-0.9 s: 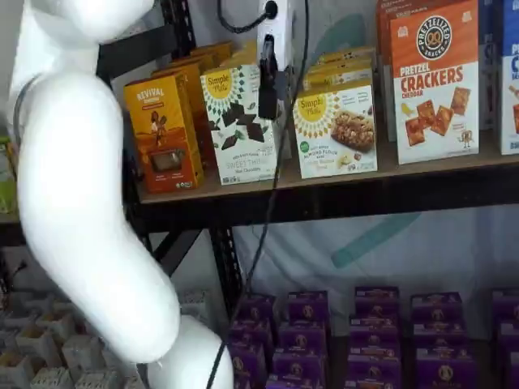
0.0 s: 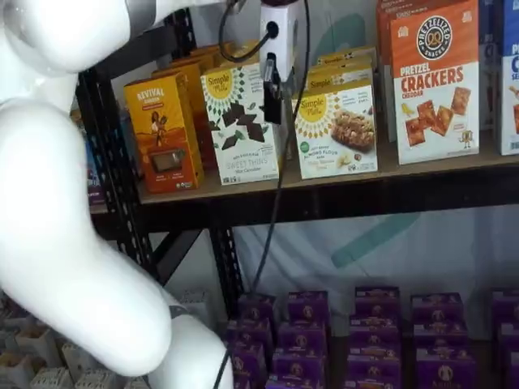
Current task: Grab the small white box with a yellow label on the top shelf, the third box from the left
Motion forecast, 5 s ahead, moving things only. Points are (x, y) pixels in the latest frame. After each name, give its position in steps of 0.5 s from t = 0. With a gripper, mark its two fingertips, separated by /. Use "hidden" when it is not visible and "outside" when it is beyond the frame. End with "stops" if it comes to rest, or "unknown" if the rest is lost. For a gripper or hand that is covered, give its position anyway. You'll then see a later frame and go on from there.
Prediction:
white and yellow almond flour bars box: (335, 130) (335, 130) (335, 130) (335, 130) (335, 130) (334, 131) (333, 131) (334, 131) (328, 135) (313, 144) (294, 159)
gripper: (273, 121)/(285, 88) (303, 112)/(311, 78) (313, 123)/(319, 95) (308, 131)/(315, 107) (313, 131)/(319, 112) (314, 128)/(319, 112) (314, 126)/(317, 112) (315, 124)/(318, 113) (312, 124)/(315, 113) (299, 127)/(304, 116) (281, 137)/(286, 127)

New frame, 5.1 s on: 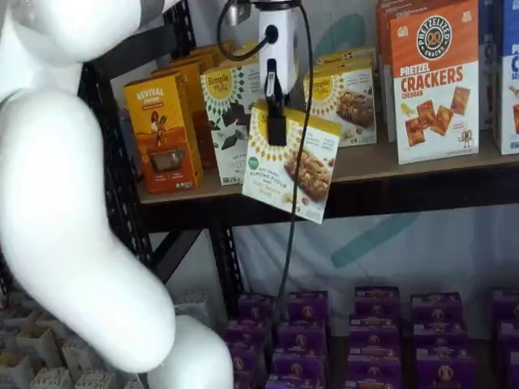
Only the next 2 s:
white and yellow almond flour bars box: (291, 161) (281, 176) (272, 185) (260, 193) (251, 199)
gripper: (278, 140)/(284, 130) (268, 154)/(274, 143) (257, 164)/(263, 154) (245, 171)/(252, 161) (230, 178)/(238, 169)

